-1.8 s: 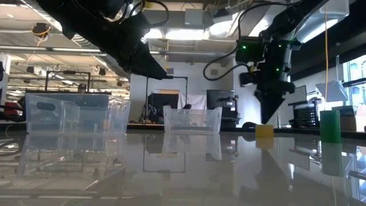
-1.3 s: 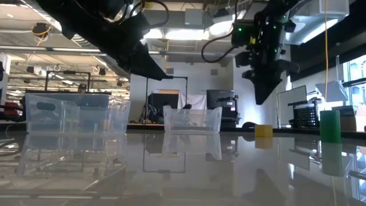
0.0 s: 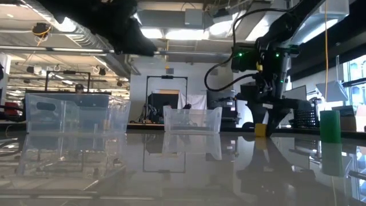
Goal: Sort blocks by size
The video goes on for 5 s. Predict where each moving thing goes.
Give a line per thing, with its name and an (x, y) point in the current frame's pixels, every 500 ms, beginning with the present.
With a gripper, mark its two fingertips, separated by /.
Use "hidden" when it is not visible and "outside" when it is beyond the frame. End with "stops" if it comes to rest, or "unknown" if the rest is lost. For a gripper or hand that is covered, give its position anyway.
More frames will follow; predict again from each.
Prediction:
yellow block: (263, 130) (213, 107) (163, 84) (126, 78) (113, 95) (113, 125) stops
robot's left gripper: (154, 54)/(156, 50) (137, 24)/(139, 19) (130, 9)/(131, 3) (129, 9)/(131, 2) (129, 9)/(131, 2) (129, 9)/(131, 2) (129, 11)/(130, 5) (130, 10)/(130, 3) (132, 8)/outside (141, 14)/(139, 2) (149, 21)/(147, 9)
robot's right gripper: (266, 135)/(257, 132) (214, 99)/(210, 96) (154, 76)/(156, 74) (119, 77)/(124, 74) (108, 89)/(113, 86) (107, 91)/(116, 86) (113, 84)/(120, 77) (137, 66)/(136, 59) (166, 59)/(157, 54) (212, 32)/(195, 27) outside

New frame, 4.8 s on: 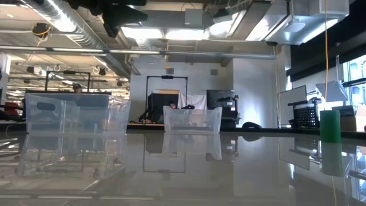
red block: hidden hidden hidden hidden hidden hidden hidden hidden (314, 21) (222, 49) (165, 66)
robot's left gripper: (147, 17)/(145, 5) (149, 22)/(148, 10) (149, 23)/(148, 10) (149, 24)/(147, 12) (149, 24)/(147, 12) (149, 24)/(147, 12) (149, 24)/(147, 12) (149, 24)/(147, 12) (149, 24)/(147, 12) (140, 14)/(137, 5) (131, 5)/outside
robot's right gripper: outside outside outside outside outside outside outside outside outside/(348, 24) (214, 62)/(209, 60) (161, 72)/(161, 69)

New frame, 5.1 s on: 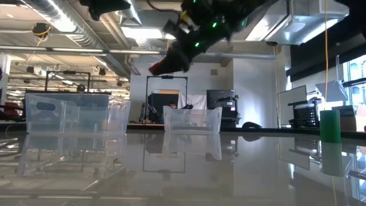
red block: (157, 69) (139, 75) (119, 81) (116, 88) (113, 117) stops
robot's left gripper: (131, 5)/outside (130, 10)/(131, 2) (131, 10)/(131, 2) (130, 10)/(131, 3) (130, 11)/(130, 4) (130, 13)/(130, 6) (124, 28)/(124, 23) (108, 52)/(106, 47) (78, 65)/(68, 61) (18, 71)/outside outside
robot's right gripper: (152, 73)/(153, 71) (133, 77)/(137, 75) (115, 83)/(119, 80) (111, 88)/(117, 85) (110, 85)/(118, 80) (133, 66)/(134, 62) (177, 38)/(172, 37) (195, 32)/(186, 34) (213, 53)/(203, 53) (218, 68)/(208, 65) (216, 52)/(206, 49)

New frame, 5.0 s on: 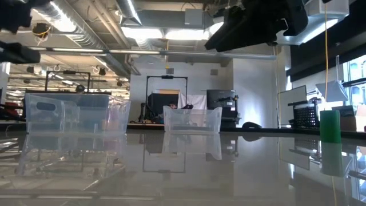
plain wooden cylinder: hidden hidden (1, 98) (134, 60) (169, 77) (177, 98) (176, 113) (177, 125) stops
robot's left gripper: outside outside outside (144, 62)/(140, 60) (182, 70)/(185, 70) (179, 101)/(184, 101) (177, 102)/(184, 102) (177, 69)/(183, 68) (148, 40)/(146, 33) (72, 34)/(50, 13) outside
robot's right gripper: (216, 52)/(206, 49) (215, 53)/(206, 49) (214, 57)/(206, 50) (213, 62)/(206, 49) (208, 71)/(206, 59) (208, 73)/(206, 62) stops

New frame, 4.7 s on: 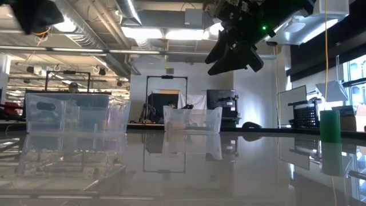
blue cylinder: hidden hidden hidden hidden hidden hidden (6, 65) (129, 66) (155, 74) (182, 82) (186, 92)
robot's left gripper: (28, 33)/outside outside outside outside outside outside (11, 75)/outside (130, 72)/(125, 68) (172, 64)/(173, 63) (186, 81)/(189, 81) (185, 95)/(189, 95)
robot's right gripper: (208, 74)/(205, 63) (208, 74)/(205, 63) (208, 74)/(205, 63) (208, 74)/(205, 63) (208, 73)/(205, 62) (208, 74)/(205, 63) (208, 74)/(204, 62) (208, 74)/(204, 61) (208, 72)/(204, 59) (219, 75)/(218, 62) (219, 82)/(217, 71)

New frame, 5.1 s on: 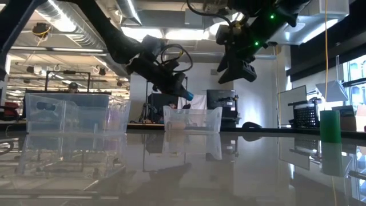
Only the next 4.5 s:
blue cylinder: (185, 94) (196, 126) stops
green cylinder: (330, 126) (330, 126) (330, 126) (330, 126) (330, 126) (330, 126) (328, 126) (271, 88) (226, 70) (208, 88)
robot's left gripper: (185, 95)/(189, 95) (184, 95)/(190, 94) (181, 72)/(186, 70) (189, 75)/(192, 71) (193, 69)/(196, 65) (193, 68)/(196, 65) (193, 68)/(196, 65) (189, 68)/(192, 65) (179, 65)/(181, 61) (178, 66)/(180, 61)
robot's right gripper: (219, 82)/(217, 71) (218, 82)/(217, 71) (233, 63)/(227, 53) (309, 66)/(289, 65) (341, 102)/(315, 100) (344, 126)/(318, 120) (334, 127)/(322, 123) (278, 90)/(270, 87) (219, 64)/(218, 60) (204, 90)/(205, 86)

